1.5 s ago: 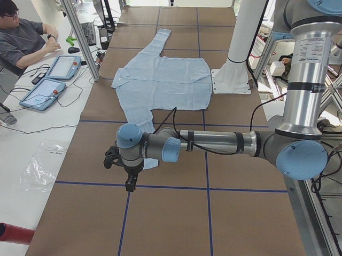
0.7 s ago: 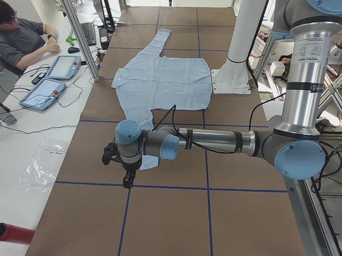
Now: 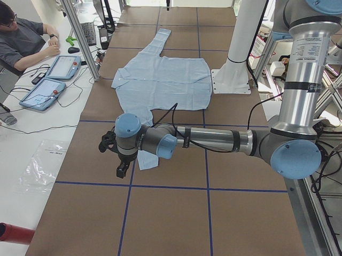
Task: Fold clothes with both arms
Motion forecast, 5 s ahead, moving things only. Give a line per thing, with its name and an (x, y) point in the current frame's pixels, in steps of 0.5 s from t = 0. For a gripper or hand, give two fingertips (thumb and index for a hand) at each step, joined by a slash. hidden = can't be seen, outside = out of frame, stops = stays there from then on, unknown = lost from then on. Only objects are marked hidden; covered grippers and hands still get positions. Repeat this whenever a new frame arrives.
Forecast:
hand on the left: (56, 46)/(60, 50) (55, 45)/(59, 48) (54, 44)/(58, 47) (53, 43)/(57, 46) stops
robot's right gripper: (169, 11)/(168, 7) (167, 19)/(166, 16) (165, 28)/(165, 24) (166, 31)/(166, 26) (168, 31)/(168, 28) (168, 32)/(168, 29) (168, 32)/(168, 30) (168, 31)/(168, 30) (168, 31)/(168, 31) (164, 28)/(164, 28) (155, 27)/(155, 27)

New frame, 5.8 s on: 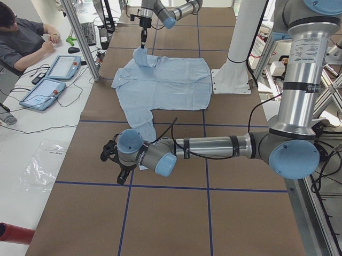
robot's left gripper: (124, 180)/(132, 163) (124, 181)/(132, 164) (123, 181)/(131, 164) (121, 181)/(130, 164) (121, 178)/(128, 161) (129, 173)/(133, 156) (136, 168)/(138, 153) (140, 167)/(142, 154) (142, 172)/(143, 161) (143, 172)/(144, 164) (144, 171)/(144, 165)
robot's right gripper: (143, 48)/(143, 48) (142, 61)/(142, 61) (143, 77)/(143, 77) (145, 87)/(144, 84) (147, 85)/(145, 79) (149, 68)/(148, 61) (154, 50)/(152, 44) (156, 42)/(153, 36) stops

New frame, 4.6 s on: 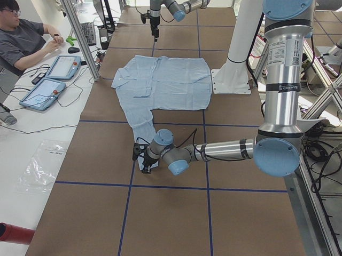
light blue shirt: (159, 91) (159, 91) (159, 91) (159, 91) (159, 91) (159, 89) (160, 88) (161, 86) (162, 84) stops
robot's left gripper: (143, 172)/(144, 164) (144, 171)/(144, 165) (144, 171)/(145, 164) (145, 170)/(145, 165) (145, 166)/(145, 166) (144, 156)/(144, 156) (140, 126)/(140, 126) (137, 93)/(137, 93) (139, 64)/(138, 64) (140, 46)/(140, 46) (138, 43)/(138, 43)
robot's right gripper: (156, 42)/(153, 36) (156, 42)/(153, 36) (156, 42)/(153, 36) (156, 42)/(154, 36) (156, 42)/(154, 36) (157, 42)/(154, 36) (158, 40)/(155, 35) (161, 38)/(158, 33) stops

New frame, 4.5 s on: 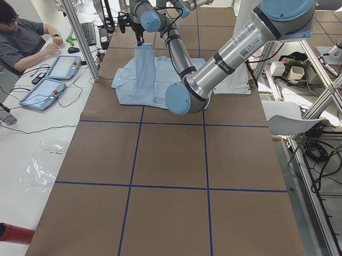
robot's left gripper: (140, 46)/(140, 46) (138, 43)/(138, 43) (138, 47)/(138, 47) (144, 55)/(144, 55) (152, 60)/(151, 59) (154, 61)/(151, 53) (155, 72)/(153, 62) (162, 82)/(162, 71) (168, 88)/(168, 77) stops
robot's right gripper: (162, 38)/(160, 32) (162, 38)/(160, 32) (162, 38)/(160, 32) (162, 38)/(160, 32) (163, 36)/(161, 31) (164, 34)/(162, 29) (166, 37)/(165, 33) (178, 49)/(177, 44) (193, 61)/(193, 56) (198, 61)/(197, 55) (200, 61)/(199, 55)

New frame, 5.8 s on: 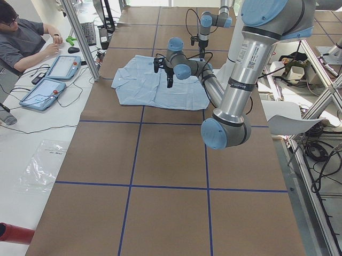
robot's left gripper: (169, 88)/(168, 76) (168, 88)/(168, 76) (168, 89)/(168, 78) (175, 96)/(174, 86) (191, 107)/(189, 98) (202, 110)/(200, 102) (204, 110)/(203, 103) (204, 110)/(203, 105) (204, 109)/(203, 107) (202, 107)/(202, 107) (201, 105)/(201, 105)
robot's right gripper: (202, 61)/(201, 58) (202, 60)/(202, 59) (202, 59)/(202, 59) (200, 58)/(200, 58) (199, 58)/(199, 58) (199, 58)/(199, 58) (198, 58)/(198, 58) (198, 58)/(198, 58) (198, 58)/(198, 58) (198, 58)/(198, 58) (195, 56)/(195, 56)

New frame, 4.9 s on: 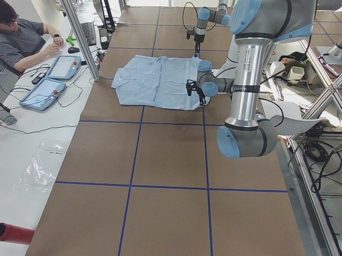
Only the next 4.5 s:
light blue shirt: (162, 82) (159, 82) (156, 81) (153, 81) (150, 81) (147, 81) (145, 80) (143, 79) (141, 79) (140, 79)
robot's left gripper: (201, 105)/(201, 105) (198, 100)/(198, 100) (189, 93)/(189, 93) (184, 91)/(184, 91) (176, 88)/(176, 88) (159, 87)/(159, 87) (141, 84)/(141, 84) (129, 89)/(129, 89) (124, 91)/(124, 91) (121, 94)/(121, 94)
robot's right gripper: (196, 57)/(196, 57) (193, 54)/(193, 54) (189, 51)/(189, 51) (183, 46)/(183, 46) (176, 44)/(176, 44) (165, 46)/(165, 46) (148, 42)/(148, 42) (139, 44)/(139, 44) (137, 44)/(137, 44) (134, 47)/(134, 47)

